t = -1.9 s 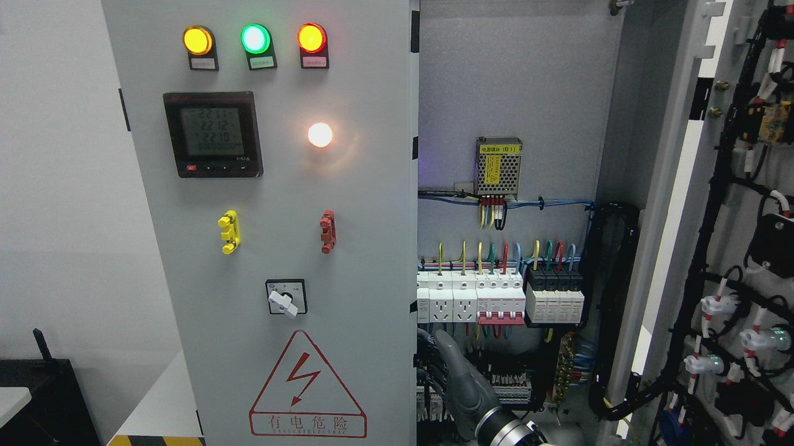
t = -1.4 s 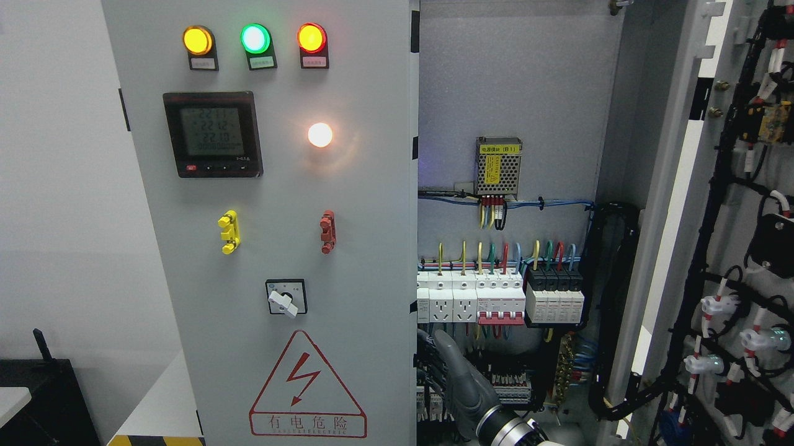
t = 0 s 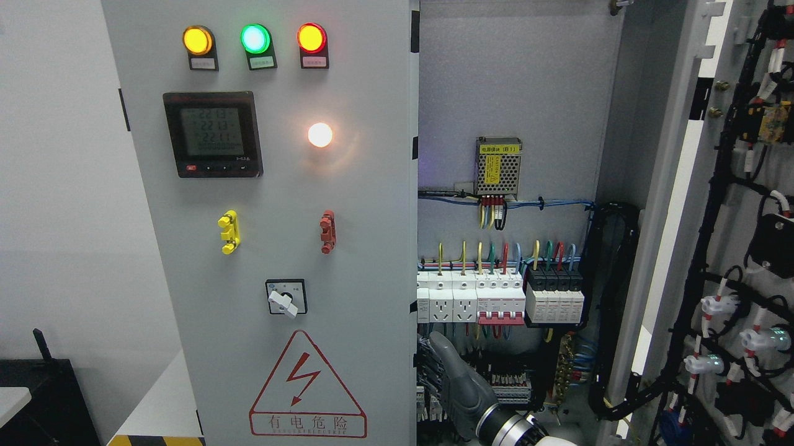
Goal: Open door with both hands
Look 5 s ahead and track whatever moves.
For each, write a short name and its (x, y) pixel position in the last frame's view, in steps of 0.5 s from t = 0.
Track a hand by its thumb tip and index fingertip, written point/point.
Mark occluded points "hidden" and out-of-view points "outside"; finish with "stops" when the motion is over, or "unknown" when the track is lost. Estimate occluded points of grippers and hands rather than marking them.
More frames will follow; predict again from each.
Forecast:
grey cabinet door with indicator lights and meter: (282, 211) (281, 211) (280, 212) (279, 212) (278, 212) (275, 212) (271, 212) (264, 212) (254, 212) (245, 213) (233, 213)
right robot hand: (434, 333)/(406, 333) (431, 333)/(404, 336) (427, 333)/(402, 339) (426, 338)/(400, 346) (426, 343)/(398, 353) (420, 355)/(393, 365) (412, 370)/(387, 380) (402, 387)/(376, 398) (386, 402)/(363, 417) (369, 417)/(349, 433) (359, 428)/(336, 442)

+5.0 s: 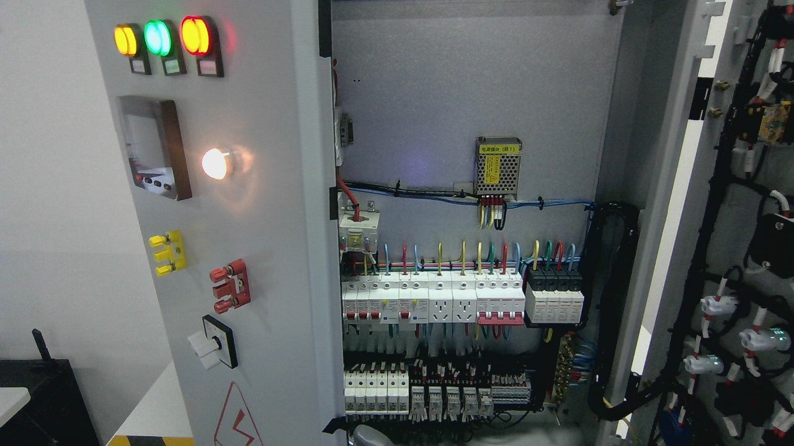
grey cabinet door with indicator lights and meter: (233, 213) (221, 216) (202, 217) (180, 218) (156, 213) (131, 208) (112, 208) (99, 217) (86, 226) (80, 231) (78, 233)
robot's right hand: (313, 433) (306, 441) outside outside outside outside outside outside outside outside outside

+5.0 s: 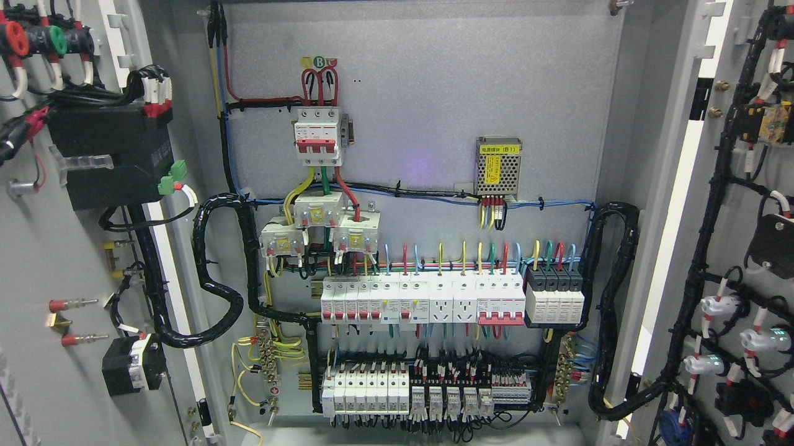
right robot hand: outside outside (337, 435)/(289, 427) (413, 443)/(384, 436) outside outside outside outside outside outside outside

